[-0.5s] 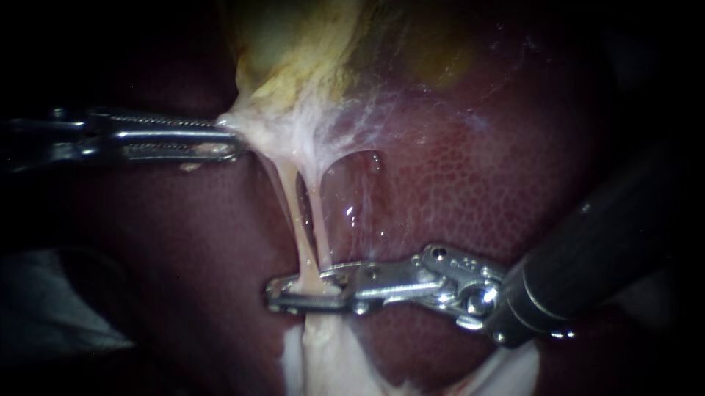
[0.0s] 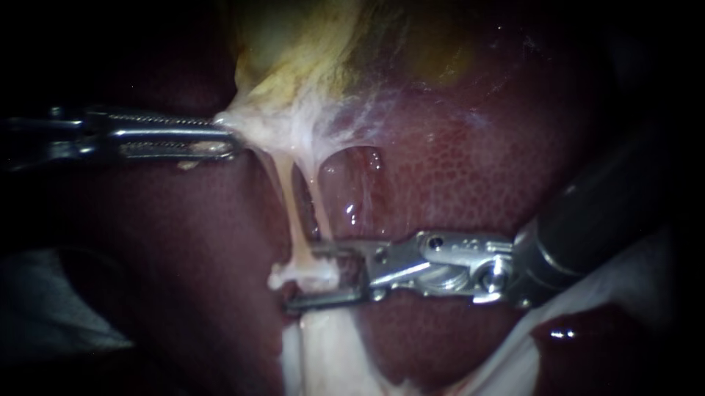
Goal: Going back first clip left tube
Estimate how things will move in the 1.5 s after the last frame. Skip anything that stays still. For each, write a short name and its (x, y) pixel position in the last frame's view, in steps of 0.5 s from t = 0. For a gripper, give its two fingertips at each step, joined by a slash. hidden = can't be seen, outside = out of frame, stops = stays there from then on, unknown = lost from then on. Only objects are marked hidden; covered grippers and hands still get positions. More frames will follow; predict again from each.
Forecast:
gallbladder with two tubes: (301, 89) (299, 90) (303, 90) (315, 93)
left gripper: (238, 134)/(239, 147) (236, 134)/(237, 147) (247, 136)/(248, 149) (278, 136)/(279, 150)
right gripper: (292, 252)/(284, 301) (373, 226)/(369, 291) (425, 199)/(423, 270) (434, 194)/(433, 266)

